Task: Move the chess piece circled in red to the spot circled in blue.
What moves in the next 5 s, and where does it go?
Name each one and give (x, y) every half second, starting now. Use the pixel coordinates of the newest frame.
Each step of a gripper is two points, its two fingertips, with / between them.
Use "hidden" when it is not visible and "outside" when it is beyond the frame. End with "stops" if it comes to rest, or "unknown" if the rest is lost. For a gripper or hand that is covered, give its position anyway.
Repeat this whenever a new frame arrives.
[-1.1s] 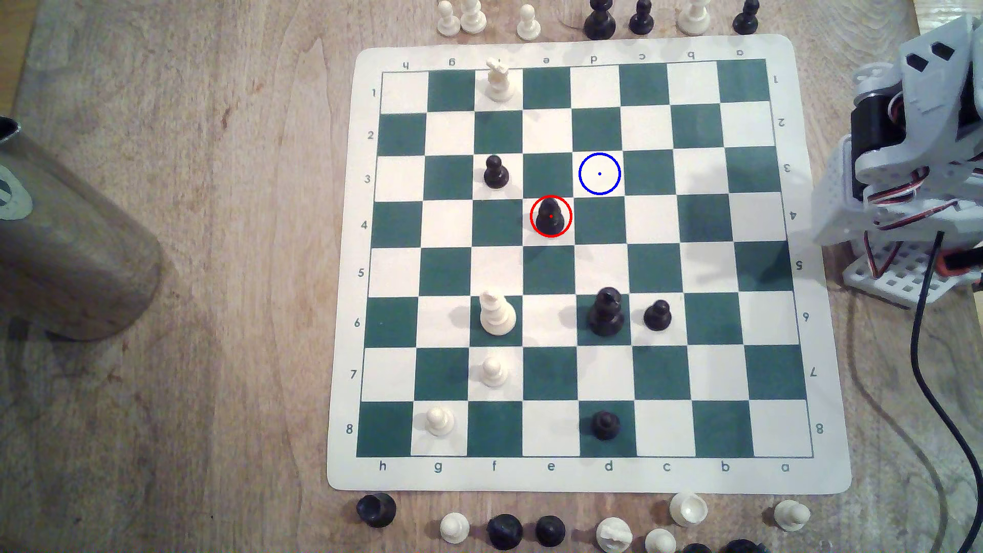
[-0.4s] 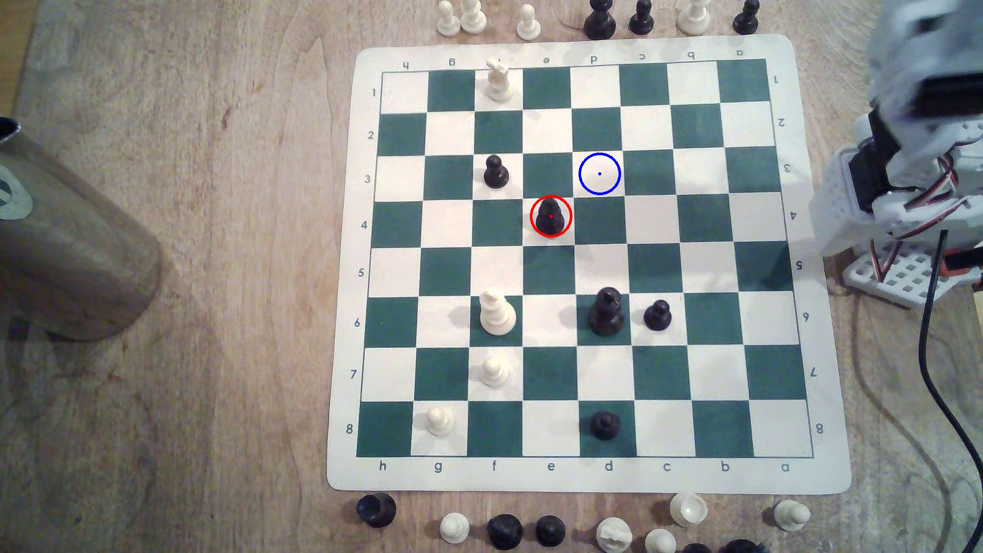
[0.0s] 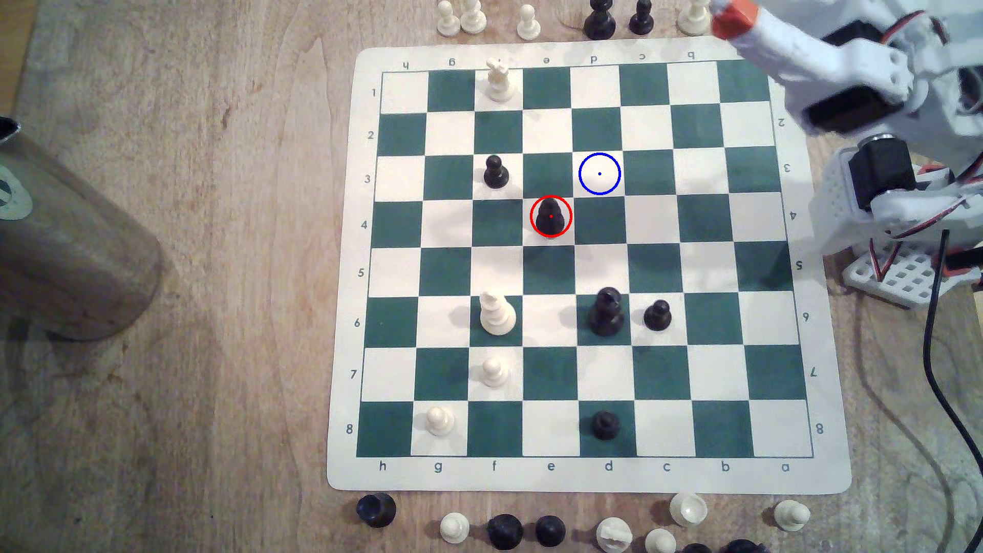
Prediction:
black chess piece: (550, 217) (550, 217) (550, 217) (550, 217) (550, 217) (550, 217) (550, 217) (550, 217) (550, 217) (554, 203) (565, 169)
gripper: (714, 19)/(714, 19) (628, 98)/(627, 84) (609, 150)/(607, 113) (560, 196)/(560, 172) (562, 215)/(562, 190) (547, 226)/(548, 202) (541, 227)/(542, 205) (537, 227)/(538, 207) (540, 235)/(541, 221) (551, 231)/(551, 219) (561, 183)/(562, 171)

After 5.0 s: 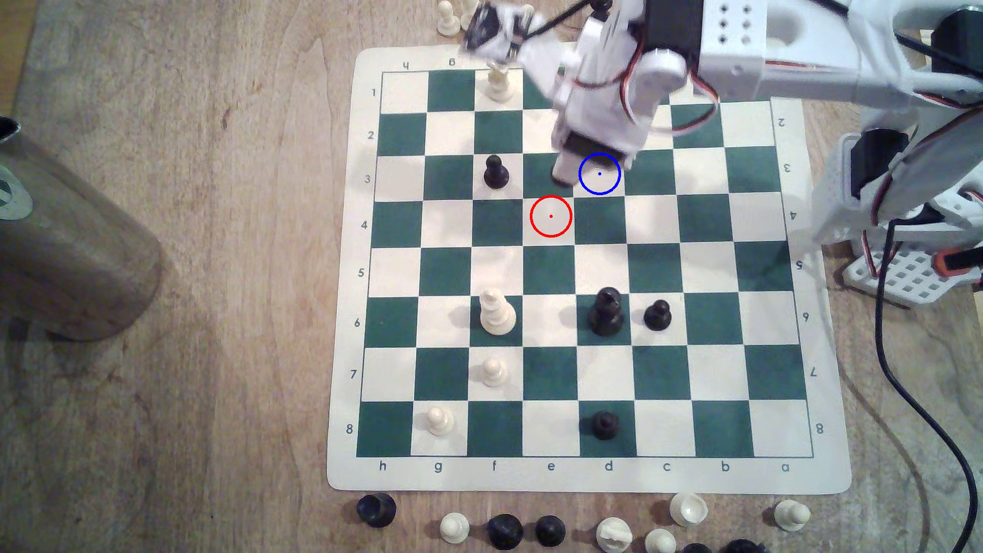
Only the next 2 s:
black chess piece: (565, 169) (597, 161) stops
gripper: (561, 183)/(562, 171) (589, 172)/(591, 160) stops

